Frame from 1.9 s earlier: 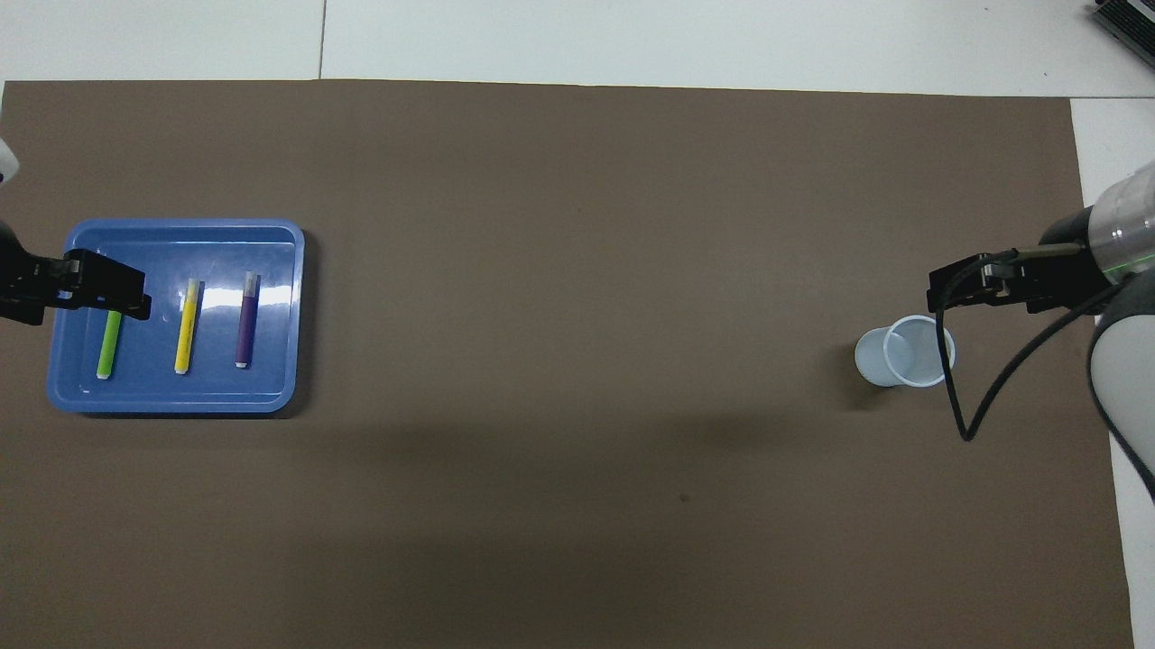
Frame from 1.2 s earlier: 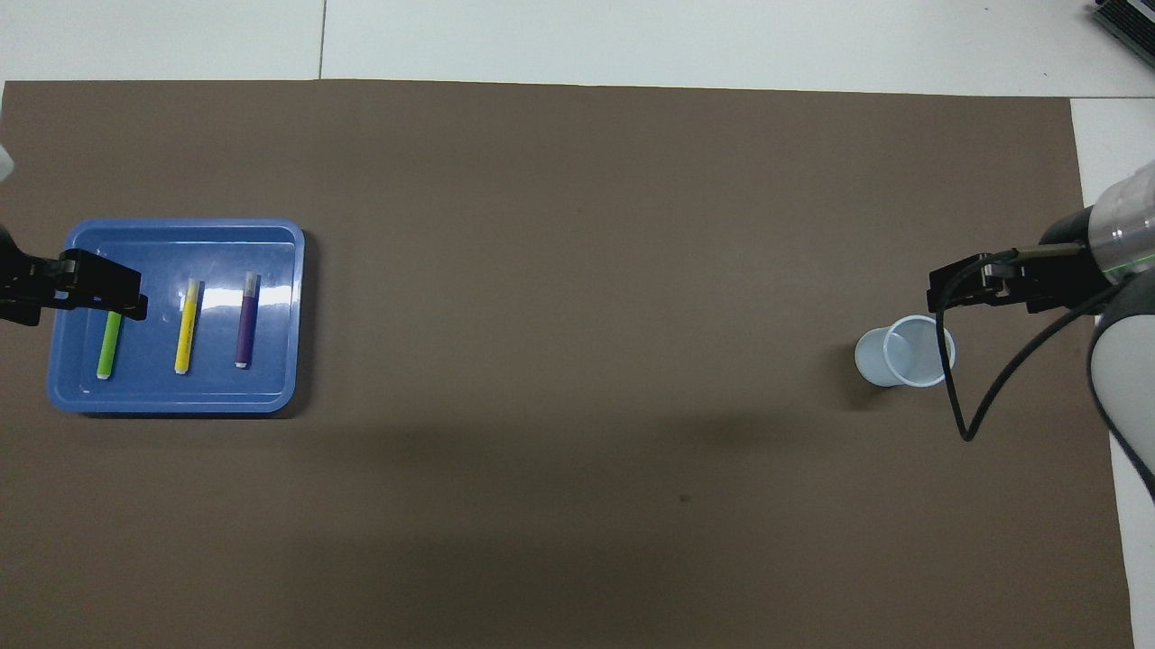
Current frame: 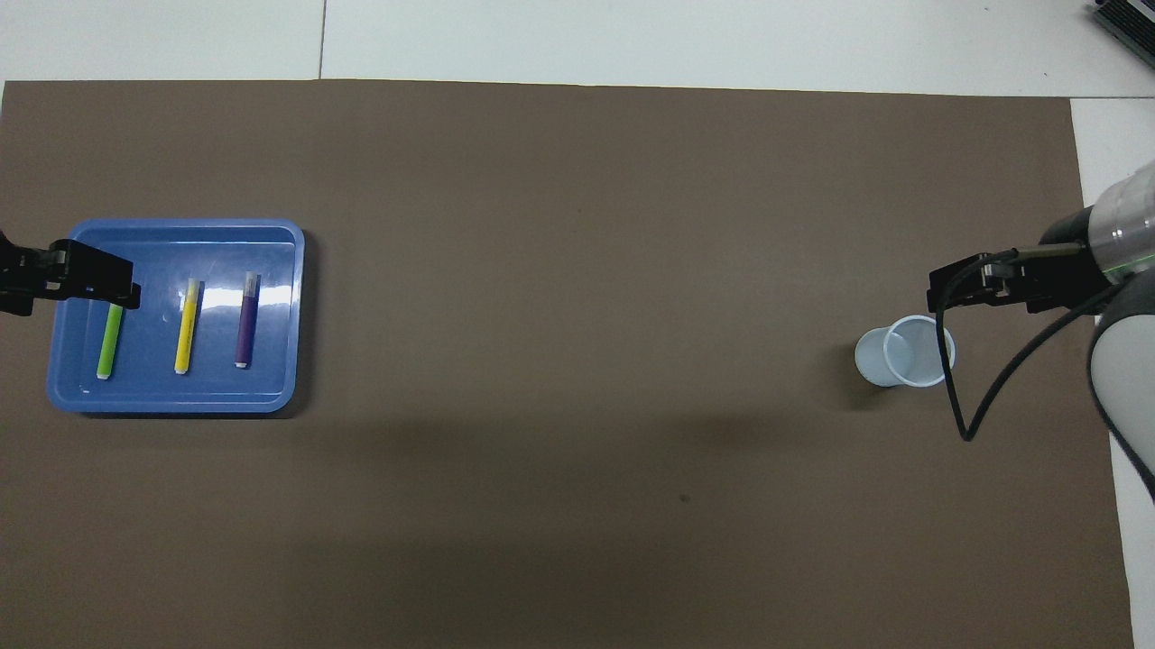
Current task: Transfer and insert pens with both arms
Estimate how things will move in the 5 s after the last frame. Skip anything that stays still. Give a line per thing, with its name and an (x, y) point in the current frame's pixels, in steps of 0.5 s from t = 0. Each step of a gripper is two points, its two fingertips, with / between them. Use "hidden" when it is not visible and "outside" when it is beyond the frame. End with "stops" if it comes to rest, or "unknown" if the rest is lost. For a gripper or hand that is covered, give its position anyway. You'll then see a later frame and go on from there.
robot's left gripper: (128, 296)/(25, 303) (115, 296)/(13, 305) (115, 304)/(16, 316) (158, 327)/(69, 338) (191, 330)/(110, 341) (220, 317)/(146, 327) (245, 309)/(176, 318) (266, 313)/(208, 321) (270, 314)/(219, 321) (261, 312)/(234, 316) (254, 312)/(243, 313)

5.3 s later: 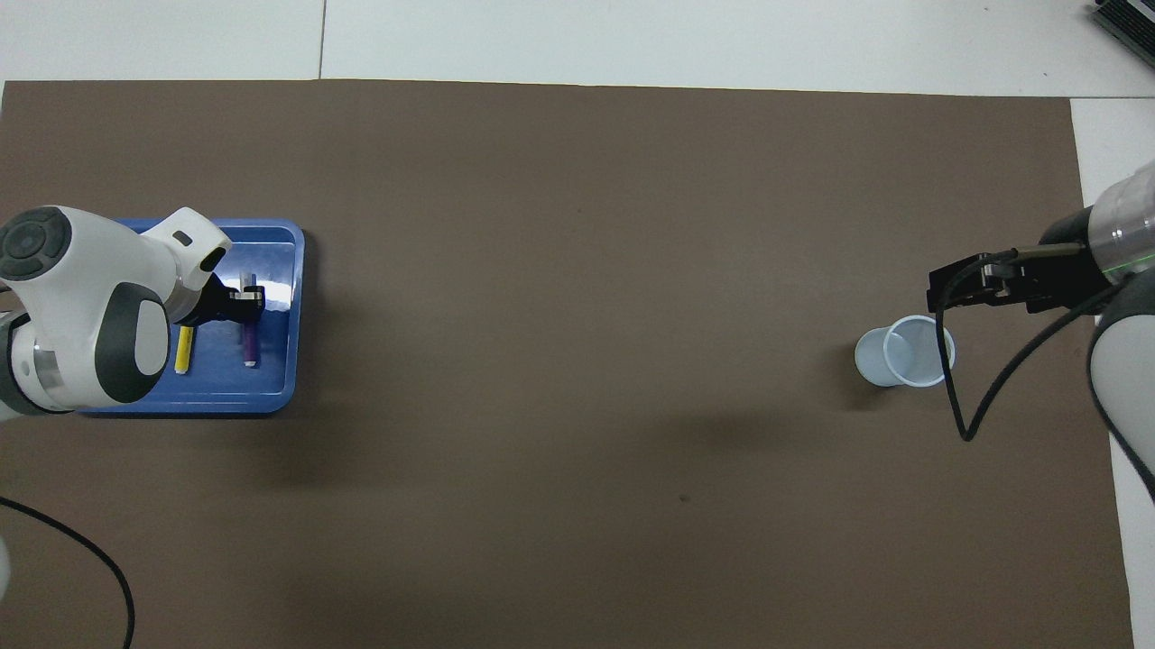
purple pen: (251, 321) (239, 320) (210, 322) (204, 319) (227, 311) (259, 303) (319, 309) (385, 329) (400, 340) stops
robot's left gripper: (254, 312)/(243, 313) (245, 311)/(234, 313) (215, 309)/(202, 311) (206, 302)/(193, 308) (201, 287)/(191, 299) (254, 287)/(249, 302) (330, 299)/(327, 316) (392, 319)/(389, 336) (405, 331)/(403, 348) stops
robot's right gripper: (1026, 304)/(933, 303) (1026, 304)/(933, 303) (1026, 304)/(933, 303) (986, 304)/(893, 310) (878, 282)/(793, 291) (804, 287)/(721, 289) (682, 295)/(609, 263) (536, 325)/(466, 277) (454, 371)/(385, 313) (447, 354)/(399, 315) (429, 345)/(414, 333)

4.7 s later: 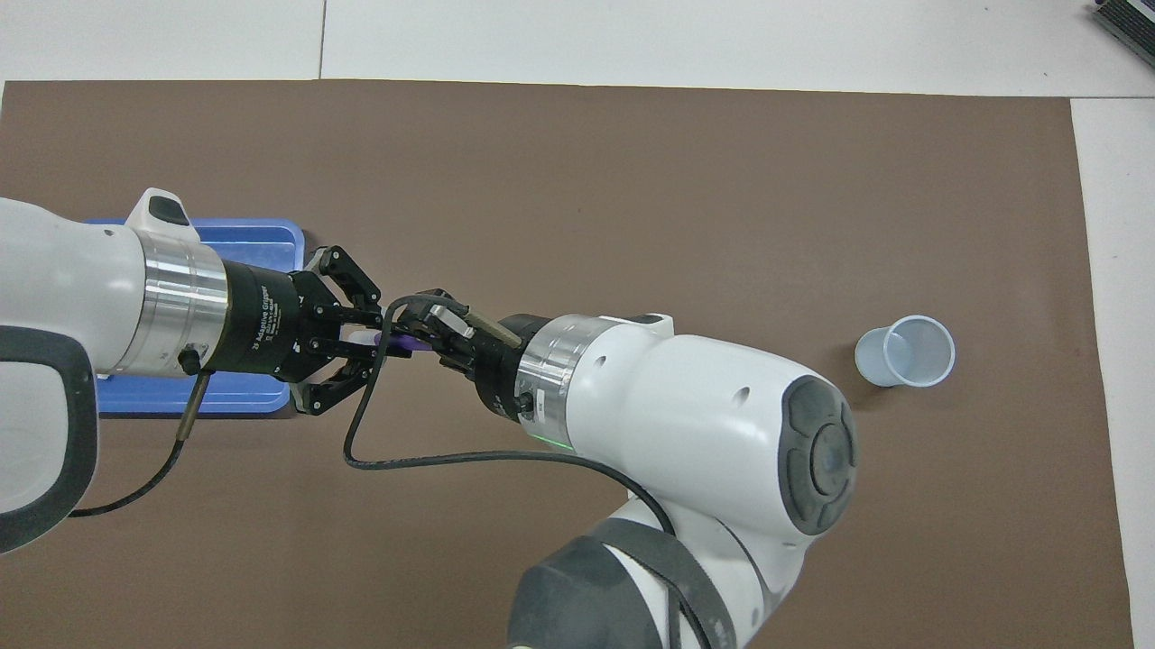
purple pen: (402, 343) (402, 343) (412, 342) (480, 339) (557, 339) (748, 339) hidden hidden (895, 348) (902, 343) (906, 342)
robot's left gripper: (404, 331)/(402, 348) (404, 331)/(403, 348) (405, 328)/(402, 351) (398, 302)/(391, 370) (371, 306)/(358, 369) (260, 355)/(231, 403) (179, 382)/(137, 412) (118, 378)/(68, 385) (144, 328)/(99, 330) (172, 309)/(129, 309) (198, 302)/(158, 301)
robot's right gripper: (443, 354)/(402, 320) (429, 345)/(414, 333) (429, 344)/(414, 332) (445, 347)/(430, 336) (578, 332)/(563, 327) (754, 328)/(739, 332) (898, 312)/(885, 321) (951, 311)/(939, 321) (925, 338)/(913, 347) (948, 320)/(893, 362) (951, 314)/(893, 358)

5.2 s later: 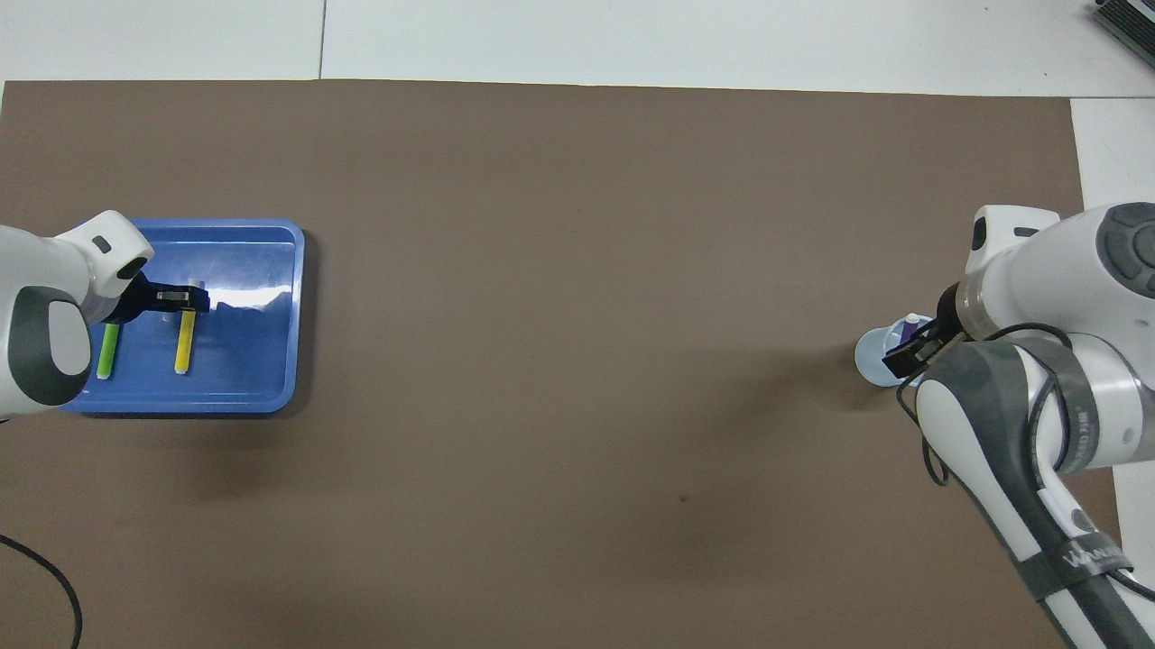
yellow pen: (188, 326) (188, 326) (188, 330) (179, 328) (187, 328) (225, 310) (268, 294) (339, 341) (359, 365) stops
robot's left gripper: (203, 302)/(165, 302) (198, 302)/(180, 302) (195, 305)/(184, 305) (185, 301)/(174, 302) (188, 300)/(177, 305) (216, 282)/(209, 294) (266, 283)/(263, 299) (342, 330)/(341, 347) (357, 360)/(357, 377) stops
robot's right gripper: (951, 313)/(893, 358) (931, 307)/(872, 351) (900, 317)/(835, 344) (855, 330)/(789, 336) (828, 341)/(764, 331) (774, 347)/(712, 322) (702, 334)/(651, 287) (574, 348)/(515, 294) (453, 391)/(381, 343) (434, 393)/(364, 349) (400, 384)/(349, 354)

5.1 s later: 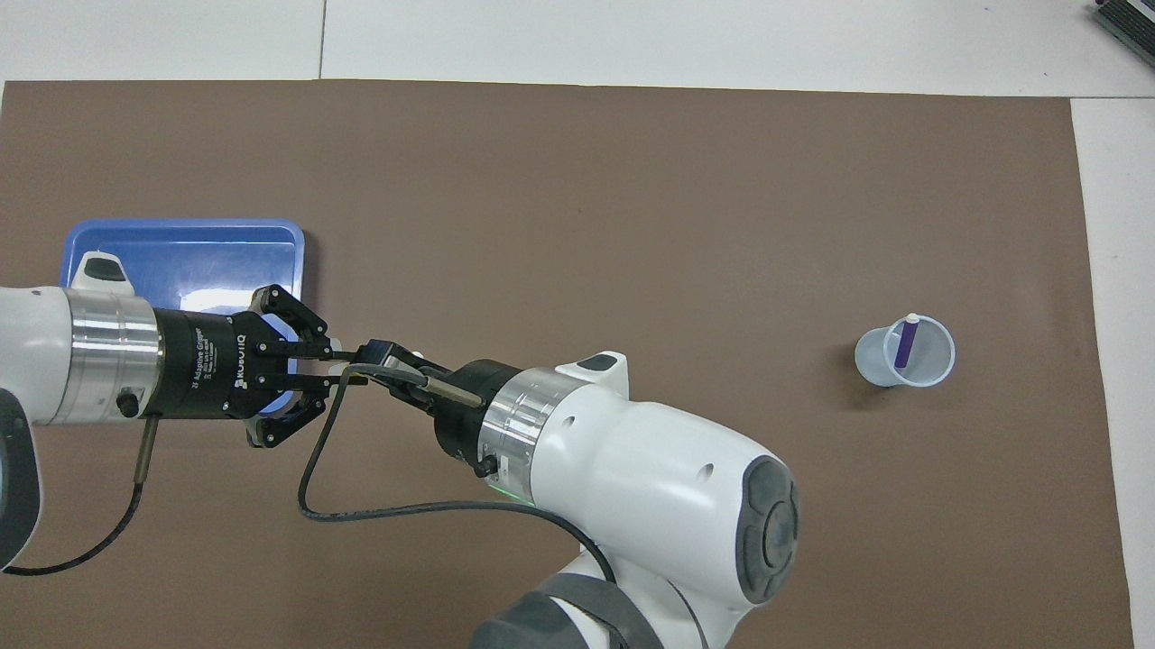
yellow pen: (363, 370) (369, 363) (376, 359) (420, 353) (511, 348) (736, 327) (908, 315) (930, 323) (902, 338) (901, 339) hidden
robot's left gripper: (359, 359)/(359, 375) (356, 355)/(356, 372) (353, 333)/(353, 393) (346, 321)/(347, 399) (296, 384)/(265, 432) (146, 403)/(98, 424) (94, 382)/(43, 391) (97, 349)/(48, 350) (108, 316)/(63, 314) (133, 305)/(86, 302) (129, 313)/(100, 312)
robot's right gripper: (393, 378)/(356, 357) (387, 370)/(371, 361) (392, 364)/(377, 356) (414, 361)/(399, 354) (525, 347)/(509, 343) (740, 317)/(725, 321) (944, 310)/(932, 320) (941, 331)/(929, 340) (944, 333)/(916, 355) (959, 307)/(900, 355) (834, 331)/(763, 360)

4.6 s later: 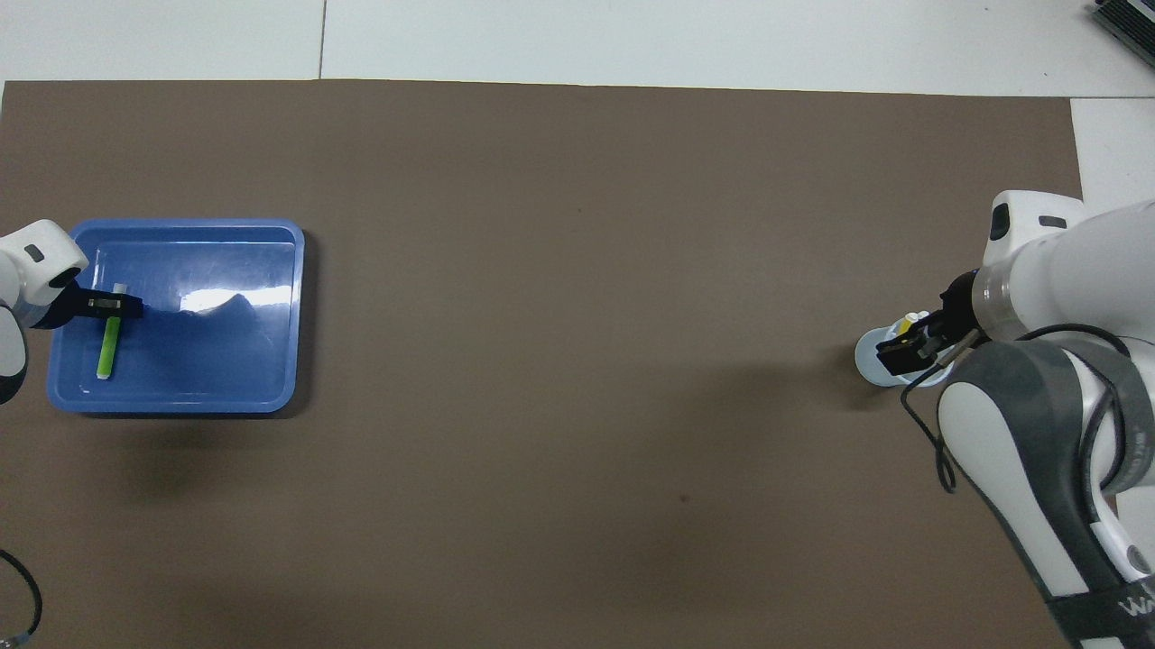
green pen: (112, 332) (114, 333) (117, 338) (125, 332) (141, 329) (172, 321) (222, 314) (276, 344) (320, 378) (337, 397) (337, 397)
robot's left gripper: (135, 308)/(89, 306) (124, 312)/(107, 312) (121, 319)/(109, 319) (129, 312)/(117, 314) (136, 304)/(124, 311) (166, 300)/(156, 312) (213, 293)/(208, 309) (275, 328)/(272, 346) (326, 374)/(324, 392) (329, 384)/(327, 402) (328, 384)/(327, 402)
robot's right gripper: (942, 304)/(883, 351) (810, 341)/(737, 366) (730, 363)/(660, 351) (696, 370)/(627, 347) (637, 356)/(578, 315) (568, 358)/(514, 307) (500, 364)/(452, 304) (441, 381)/(386, 322) (405, 409)/(348, 350) (382, 418)/(331, 368) (367, 405)/(338, 377)

